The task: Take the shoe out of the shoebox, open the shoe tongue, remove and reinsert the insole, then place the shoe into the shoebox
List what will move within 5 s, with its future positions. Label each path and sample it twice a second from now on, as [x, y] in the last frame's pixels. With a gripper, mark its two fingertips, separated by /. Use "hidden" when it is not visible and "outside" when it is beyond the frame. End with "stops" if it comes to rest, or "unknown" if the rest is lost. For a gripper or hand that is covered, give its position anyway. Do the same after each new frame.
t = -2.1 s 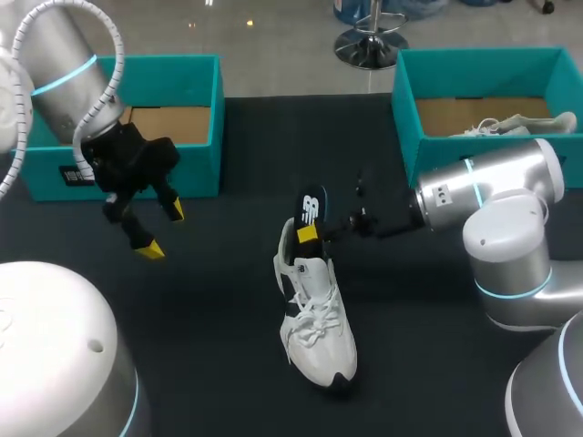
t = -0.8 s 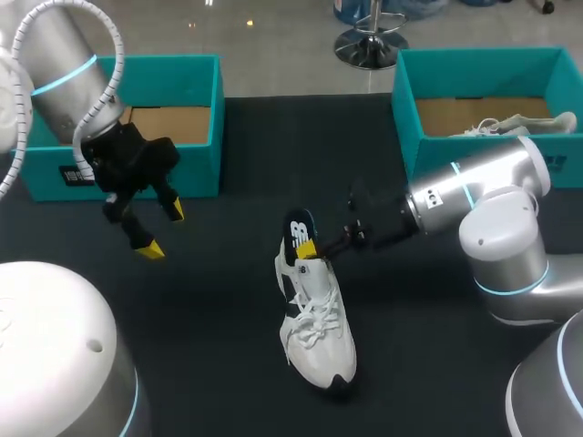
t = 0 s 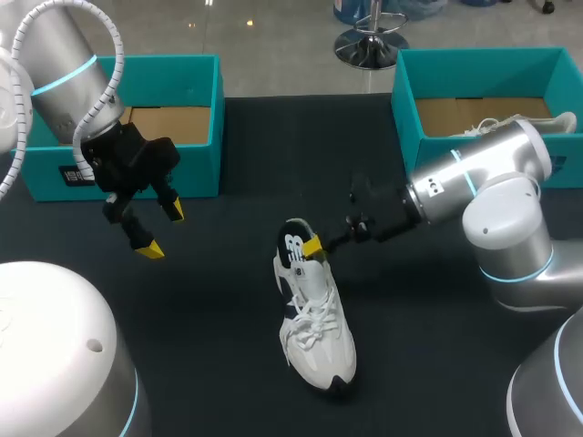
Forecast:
black insole with white logo: [311, 298] [313, 308] [313, 306] [314, 319] [315, 311] [315, 312] [315, 312] [315, 312] [315, 312] [315, 312] hidden
right gripper: [303, 251]/[306, 257] [304, 258]/[306, 263] [304, 244]/[307, 250] [302, 261]/[305, 267] [296, 243]/[319, 257] [302, 232]/[331, 249] [308, 222]/[344, 241] [299, 224]/[337, 237] [290, 231]/[324, 237] [298, 247]/[307, 248] [300, 269]/[304, 269]

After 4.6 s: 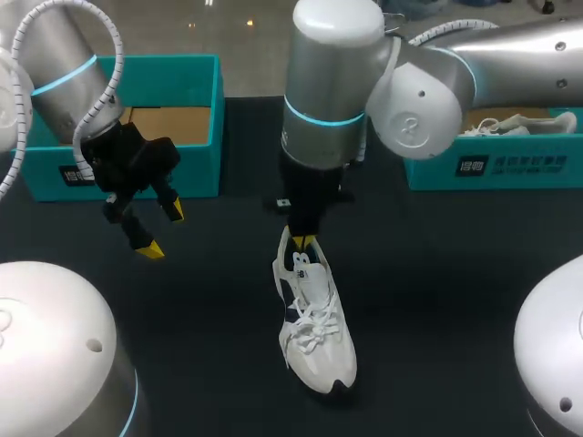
right gripper: [300, 250]/[303, 250] [300, 274]/[304, 274] [300, 284]/[305, 284] [304, 273]/[308, 273] [297, 270]/[315, 269] [283, 279]/[323, 275] [273, 283]/[331, 275] [276, 276]/[333, 266] [287, 275]/[344, 265] [309, 292]/[332, 289] [313, 278]/[322, 276]

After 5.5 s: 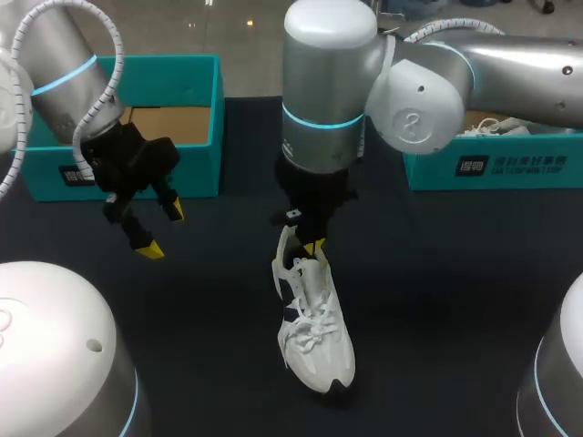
white sneaker: [313, 311] [313, 311] [313, 311] [313, 311] [313, 311] [313, 311] [313, 311] [318, 309] [341, 300] [346, 276] [371, 207]
black insole with white logo: [314, 318] [314, 318] [314, 318] [314, 318] [314, 318] [314, 318] [314, 318] [319, 316] [340, 306] [345, 282] [370, 214]
right gripper: [311, 255]/[315, 252] [302, 256]/[336, 239] [301, 255]/[334, 219] [322, 260]/[318, 216] [324, 248]/[300, 206] [310, 246]/[289, 206] [302, 256]/[287, 219] [303, 256]/[293, 229] [301, 247]/[298, 236] [308, 216]/[306, 208] [328, 143]/[327, 135]

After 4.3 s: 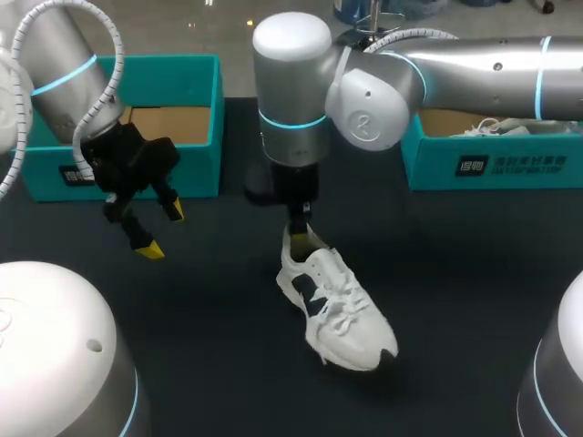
white sneaker: [336, 303] [361, 234] [373, 183] [369, 172] [418, 126] [482, 78] [537, 47] [538, 48] [534, 47] [522, 40] [509, 29]
black insole with white logo: [335, 310] [360, 241] [371, 191] [368, 180] hidden hidden hidden hidden hidden hidden hidden
right gripper: [300, 245]/[298, 238] [320, 172]/[318, 164] [328, 116]/[327, 108] [327, 102]/[325, 93] [386, 61]/[384, 53] outside outside outside outside outside outside

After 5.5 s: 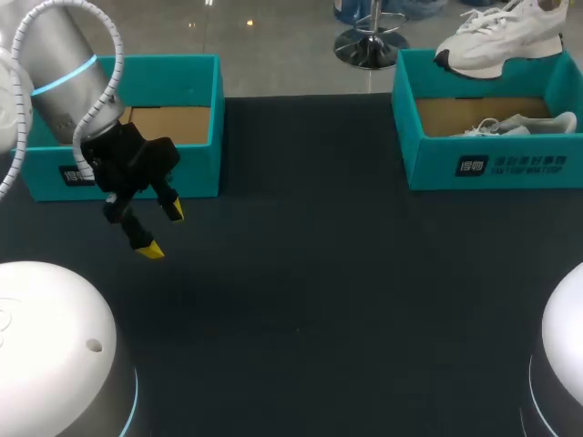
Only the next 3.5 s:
white sneaker: [502, 35] [493, 48] [498, 50] [493, 63] [487, 78] [483, 94] [484, 100] [486, 107]
right gripper: [562, 3]/[570, 2] [558, 25]/[568, 24] [565, 27]/[575, 26] [557, 44]/[567, 43] [548, 64]/[557, 63] [539, 76]/[554, 75] [533, 70]/[562, 70] [527, 63]/[571, 65]

